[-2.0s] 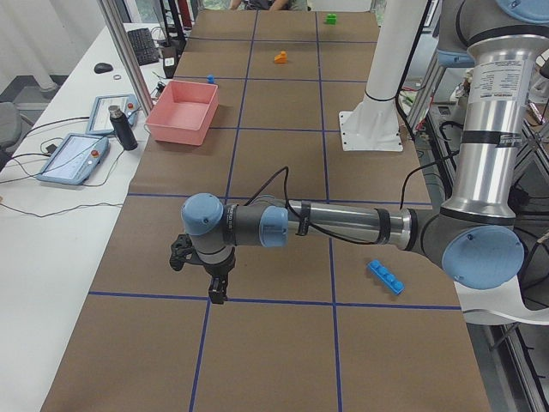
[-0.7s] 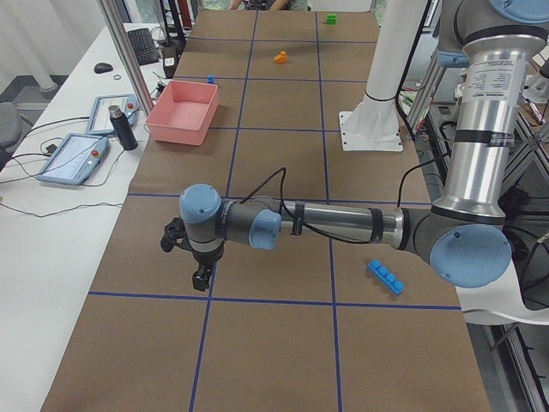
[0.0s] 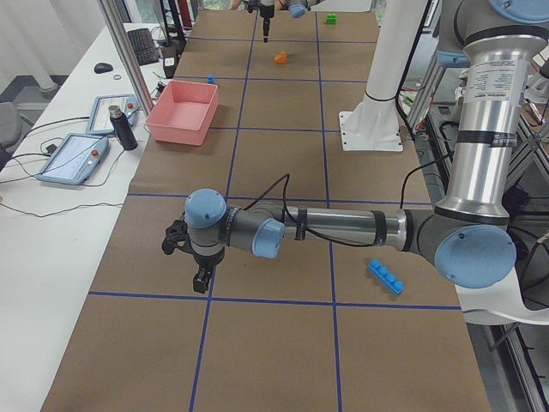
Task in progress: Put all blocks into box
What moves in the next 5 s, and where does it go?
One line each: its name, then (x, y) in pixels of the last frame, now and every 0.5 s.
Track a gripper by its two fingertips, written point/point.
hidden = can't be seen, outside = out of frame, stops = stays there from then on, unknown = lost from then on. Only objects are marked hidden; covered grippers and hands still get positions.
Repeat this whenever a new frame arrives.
orange block: (280, 58) (280, 58) (280, 58) (280, 58) (270, 41) (253, 35) (235, 29) (217, 34) (205, 45) (198, 58) (195, 74)
purple block: hidden hidden hidden hidden (265, 218) (265, 218) (265, 218) (265, 218) (266, 216) (268, 212) (271, 202)
robot's left gripper: (205, 288)/(217, 260) (202, 284)/(213, 256) (202, 278)/(214, 250) (202, 274)/(213, 246) (213, 239)/(221, 214) (234, 219)/(240, 197) (249, 217)/(255, 197) (256, 219)/(262, 200) (259, 225)/(265, 207) (263, 223)/(267, 212) (273, 204)/(275, 197)
robot's right gripper: (266, 42)/(266, 36) (276, 55)/(276, 48) (281, 62)/(281, 55) (281, 61)/(281, 58) (272, 45)/(272, 43) (256, 31)/(258, 29) (237, 29)/(238, 27) (216, 36)/(217, 33) (205, 50)/(206, 48) (198, 60)/(199, 57) (194, 78)/(194, 75)

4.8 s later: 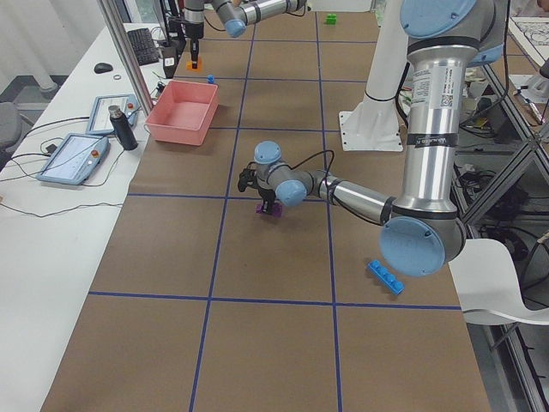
orange block: (194, 64) (196, 87) (198, 108) stops
purple block: (269, 209) (272, 194) (273, 177) (244, 149) (215, 122) (188, 97) (184, 105) (187, 117) (190, 126) stops
robot's left gripper: (268, 214)/(271, 207) (275, 195)/(278, 188) (273, 181)/(275, 174) (249, 129)/(249, 122) (217, 101)/(217, 94) (188, 102)/(188, 95) (183, 111)/(183, 104) (185, 112)/(185, 106) (185, 113)/(186, 98) (186, 104)/(188, 88) (202, 91)/(202, 75)
robot's right gripper: (195, 67)/(196, 64) (196, 90)/(195, 87) (191, 91)/(192, 83) (191, 57)/(195, 48) (211, 43)/(210, 33) (211, 56)/(209, 46) (205, 69)/(204, 59) (205, 81)/(204, 71) (208, 86)/(209, 77) (207, 83)/(208, 80) (201, 67)/(202, 64)

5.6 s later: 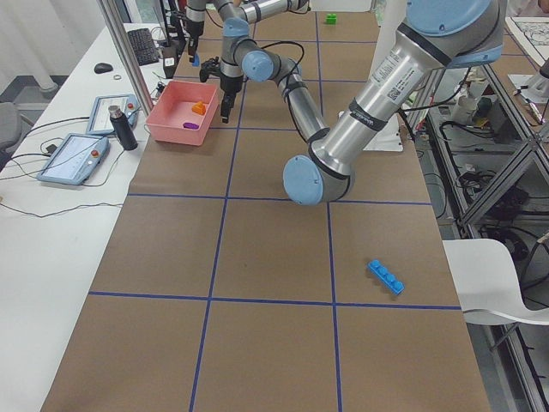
small blue block: (195, 60) (194, 79) (192, 101) (191, 119) stops
robot's left gripper: (225, 123)/(231, 108) (248, 161)/(257, 147) (271, 190)/(280, 175) (290, 221)/(299, 203) (310, 239)/(321, 221) (336, 258)/(348, 240) (358, 263)/(370, 244) (369, 272)/(382, 253) (372, 273)/(385, 255) (371, 275)/(383, 257) (374, 273)/(382, 260)
robot's right gripper: (192, 61)/(193, 58) (189, 87)/(190, 83) (189, 91)/(190, 87) (189, 74)/(195, 66) (208, 51)/(216, 43) (234, 35)/(239, 26) (256, 29)/(259, 19) (273, 26)/(274, 15) (291, 22)/(290, 11) (298, 19)/(297, 9) (299, 17)/(297, 6)

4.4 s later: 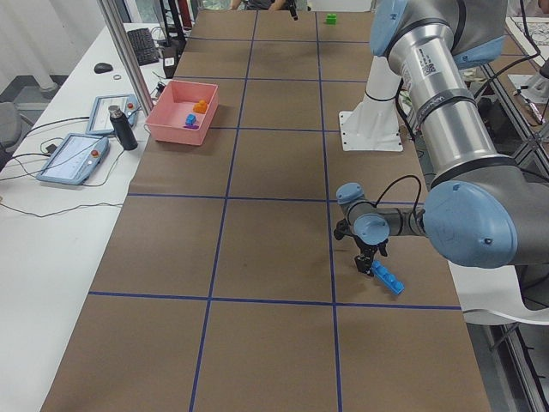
long blue block: (386, 276) (387, 276) (389, 275) (391, 266) (394, 233) (396, 203) hidden hidden hidden hidden (186, 83)
robot's left gripper: (371, 275)/(384, 257) (372, 274)/(382, 258) (376, 271)/(380, 264) (377, 270)/(381, 263) (386, 250)/(390, 243) (383, 199)/(385, 191) (352, 168)/(354, 160) (299, 151)/(301, 143) (259, 127)/(260, 120) (212, 93)/(212, 86) (175, 79)/(174, 72)
robot's right gripper: (297, 20)/(296, 10) (299, 17)/(297, 7) (298, 16)/(296, 6) (297, 16)/(295, 6) (297, 16)/(295, 6) (297, 15)/(295, 5) (297, 15)/(295, 5) (299, 15)/(296, 5) (311, 7)/outside (317, 3)/outside (317, 7)/(313, 0)

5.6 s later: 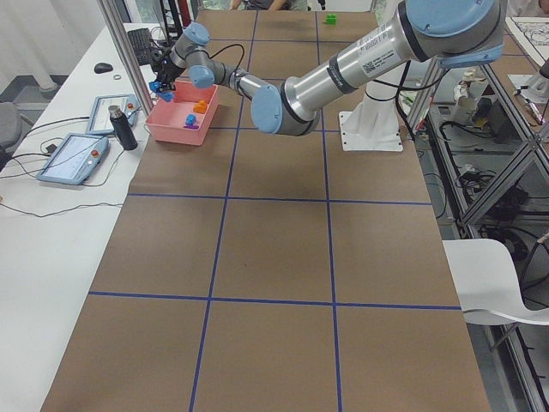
long blue block: (160, 90) (166, 104) (171, 118) stops
green block: (330, 19) (330, 19) (330, 19) (331, 19) (331, 20) (328, 16) (320, 6) (315, 1) hidden hidden hidden
robot's left gripper: (158, 92)/(156, 84) (158, 97)/(152, 78) (159, 96)/(154, 76) (162, 97)/(157, 77) (165, 96)/(160, 76) (169, 91)/(165, 71) (172, 89)/(168, 69) (176, 104)/(172, 84) (170, 131)/(170, 113) (170, 187)/(176, 172) (175, 228)/(185, 214)
robot's right gripper: (324, 11)/(321, 5) (330, 14)/(327, 8) (332, 18)/(329, 12) (330, 21)/(328, 16) (330, 23)/(328, 18) (331, 23)/(330, 21) (324, 17)/(323, 14) outside outside outside (219, 1)/outside

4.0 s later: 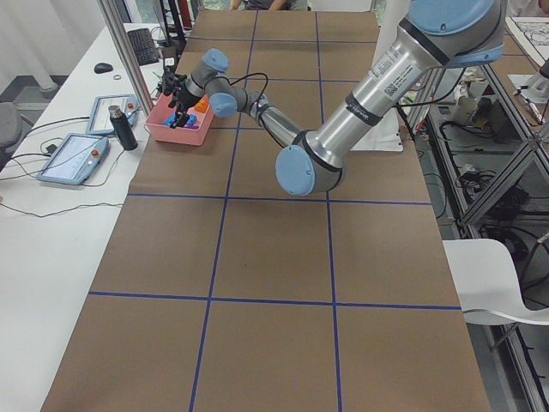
green block: hidden hidden hidden (209, 28) (200, 53) (192, 77) (189, 93) (190, 101) (192, 110) stops
robot's left gripper: (172, 128)/(170, 109) (170, 182)/(175, 167) (174, 226)/(184, 213) (179, 242)/(188, 227) (181, 256)/(190, 241) (189, 271)/(198, 256) (204, 273)/(212, 254) (220, 277)/(229, 254) (233, 283)/(243, 259) (240, 289)/(250, 261) (239, 298)/(250, 269)
robot's right gripper: outside outside outside (205, 34)/(205, 31) (189, 67)/(189, 63) (185, 79)/(185, 75) (186, 77)/(187, 69) (203, 51)/(205, 45) (228, 37)/(230, 31) (253, 17)/(253, 10) (269, 9)/(270, 3)

